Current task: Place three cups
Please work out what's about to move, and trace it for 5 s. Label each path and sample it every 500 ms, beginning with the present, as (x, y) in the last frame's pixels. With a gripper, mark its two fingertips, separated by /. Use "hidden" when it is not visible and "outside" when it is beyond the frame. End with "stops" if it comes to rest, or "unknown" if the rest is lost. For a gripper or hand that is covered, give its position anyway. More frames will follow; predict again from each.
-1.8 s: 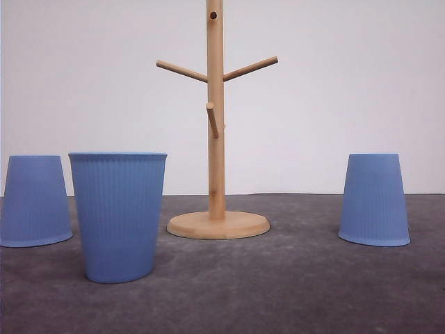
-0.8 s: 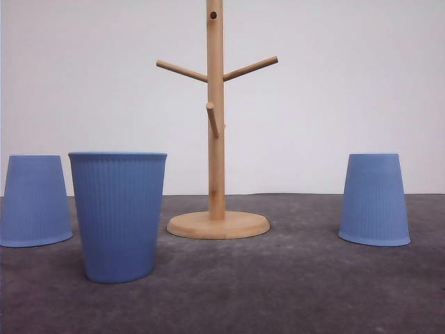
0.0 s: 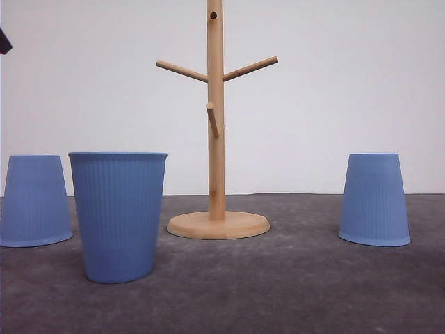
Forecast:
blue ribbed cup: (36, 202) (36, 202) (36, 202) (36, 202) (37, 201) (41, 180) (67, 116) (94, 61) (128, 65) (155, 79) (165, 83)
left gripper: (9, 51)/(0, 73) (32, 94)/(0, 113) (53, 136)/(0, 151) (67, 159)/(5, 173) (69, 168)/(10, 176) (70, 151)/(14, 155) (83, 86)/(34, 102) (92, 29)/(66, 63) (121, 35)/(102, 73) (148, 49)/(130, 88) (159, 51)/(139, 92)

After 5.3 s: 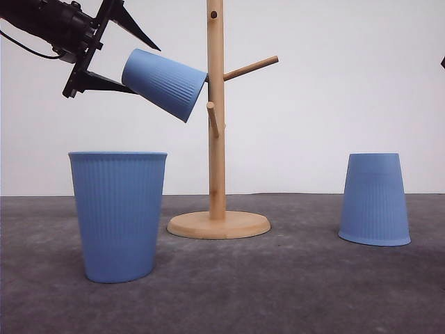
blue ribbed cup: (375, 200) (375, 200) (375, 200) (375, 200) (375, 200) (375, 200) (375, 200) (374, 200) (375, 166) (372, 101) (342, 48)
left gripper: (161, 50)/(139, 93) (133, 33)/(107, 68) (105, 15)/(76, 43) (63, 3)/(29, 24) (49, 31)/(21, 58) (13, 71)/(0, 94) stops
right gripper: (442, 65)/(444, 87) (441, 65)/(444, 87) (441, 65)/(444, 87) (441, 65)/(444, 87) (441, 65)/(444, 87) (420, 104)/(444, 125) (357, 137)/(415, 148) (341, 165)/(398, 168) (350, 139)/(405, 146) (357, 69)/(406, 91) (343, 12)/(368, 56)

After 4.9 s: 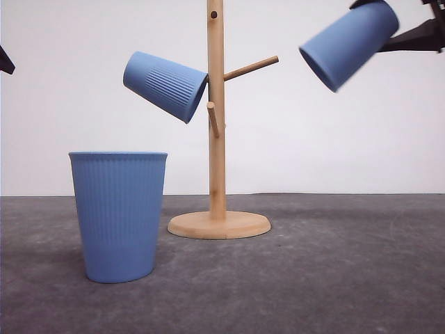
blue ribbed cup: (349, 45) (311, 61) (281, 73) (270, 79) (268, 83) stops
blue ribbed cup: (118, 215) (118, 215) (118, 215) (118, 215) (118, 215) (118, 215) (118, 215) (118, 215) (122, 203) (138, 144) (168, 75)
left gripper: (13, 71)/(0, 94) (13, 71)/(0, 94) (13, 71)/(0, 94) (13, 71)/(0, 94) (13, 71)/(0, 94) (10, 76)/(0, 99) (15, 89)/(1, 114) (65, 123)/(17, 152) (121, 160)/(77, 187) (132, 128)/(105, 156) (159, 81)/(144, 106)
right gripper: (350, 8)/(376, 52) (317, 28)/(334, 73) (286, 40)/(304, 85) (281, 43)/(301, 88) (295, 38)/(317, 85) (341, 43)/(374, 78) (389, 74)/(430, 97) (408, 105)/(444, 129) (404, 102)/(439, 129) (378, 74)/(411, 114) (340, 35)/(362, 89)

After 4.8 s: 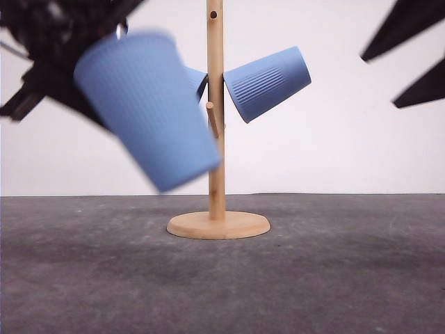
blue ribbed cup: (148, 109) (198, 24) (268, 3) (273, 1) (275, 7) (277, 14) (285, 23) (327, 93) (291, 82) (238, 70) (205, 91)
left gripper: (139, 108)/(122, 138) (188, 40)/(178, 59) (240, 17)/(234, 32) (245, 15)/(240, 31) (208, 9)/(207, 51) (171, 3)/(175, 71) (125, 0)/(123, 49) (106, 0)/(96, 25) stops
right gripper: (363, 58)/(394, 104) (306, 0)/(314, 65) (285, 0)/(296, 68) (282, 0)/(290, 61) (287, 2)/(297, 69) (291, 5)/(303, 77) (295, 1)/(316, 86) (314, 58)/(350, 155) (269, 35)/(291, 121) (214, 18)/(219, 90) (180, 44)/(181, 108)

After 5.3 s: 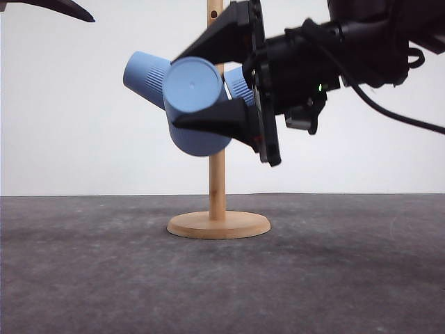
blue ribbed cup: (197, 106) (211, 117) (211, 126) (210, 129) (209, 132) stops
left gripper: (106, 0)/(95, 22) (106, 0)/(95, 22) (106, 0)/(95, 22) (105, 0)/(94, 22) (105, 0)/(93, 22) (104, 0)/(89, 24) (100, 1)/(71, 34) (81, 19)/(41, 43) (42, 77)/(18, 70) (22, 85)/(12, 89) (7, 80)/(0, 94)
right gripper: (170, 63)/(172, 123) (186, 77)/(187, 133) (190, 77)/(191, 133) (175, 74)/(178, 133) (154, 70)/(161, 132) (172, 90)/(196, 150) (350, 123)/(390, 155) (429, 97)/(444, 124) (421, 70)/(444, 94) (439, 72)/(444, 94) (439, 72)/(444, 94)

